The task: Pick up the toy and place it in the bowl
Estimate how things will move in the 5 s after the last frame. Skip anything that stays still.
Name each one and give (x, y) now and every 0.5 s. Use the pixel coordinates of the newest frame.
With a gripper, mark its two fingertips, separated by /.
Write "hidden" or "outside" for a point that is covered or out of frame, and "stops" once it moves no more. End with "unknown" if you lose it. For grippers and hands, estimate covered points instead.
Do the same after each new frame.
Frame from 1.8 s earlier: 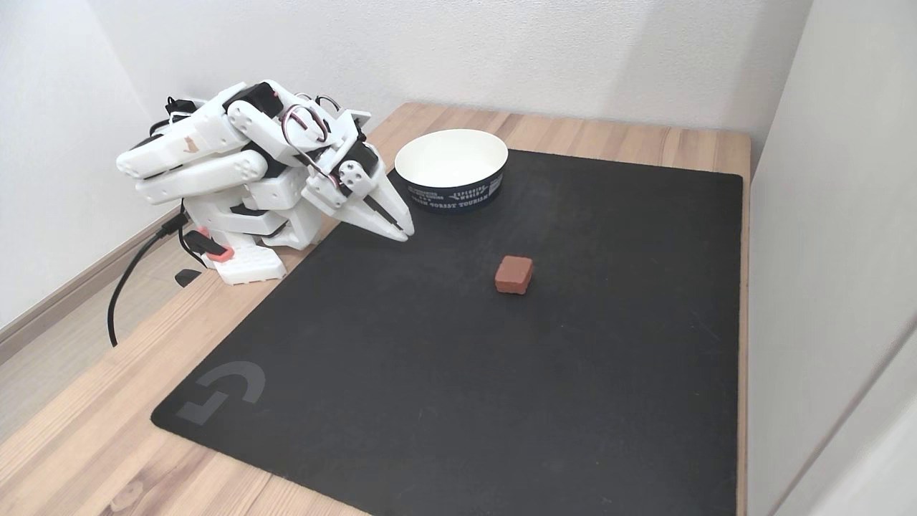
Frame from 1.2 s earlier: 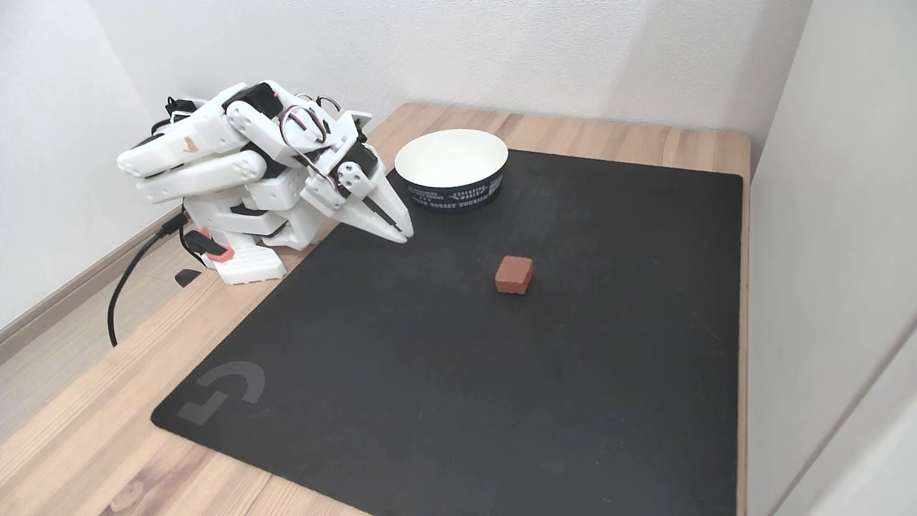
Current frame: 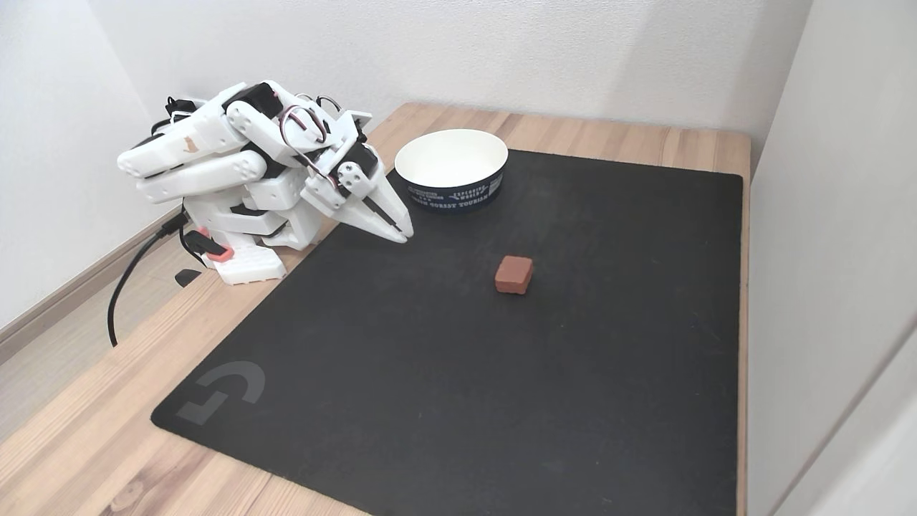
gripper: (409, 240)/(409, 240) (409, 240)/(409, 240) (409, 240)/(409, 240) (409, 237)/(409, 237) (444, 222)/(444, 222) (481, 228)/(482, 228) (504, 244)/(504, 244) (504, 255)/(504, 255) (504, 258)/(539, 261) (490, 269)/(528, 275) (489, 270)/(527, 277)

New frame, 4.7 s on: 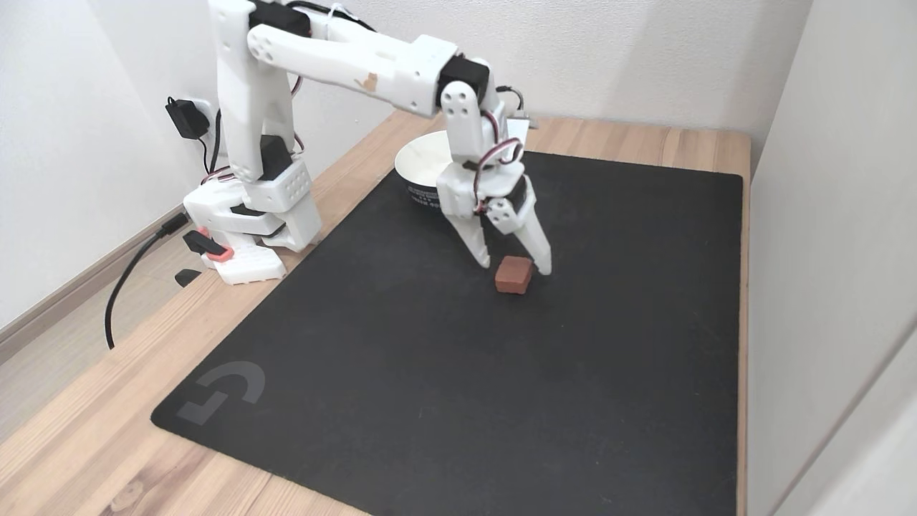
reddish-brown toy block: (514, 275) (511, 274) (508, 273) (517, 243) (509, 192) (466, 138) (455, 158) (471, 172) (457, 176) stops
gripper: (490, 270)/(527, 277) (487, 281)/(523, 290) (489, 287)/(514, 293) (494, 283)/(504, 285) (508, 188)/(519, 183) (463, 152)/(470, 146) (446, 172)/(453, 166) (459, 167)/(484, 145) (511, 166)/(511, 166) (428, 227)/(428, 227) (421, 229)/(421, 229)

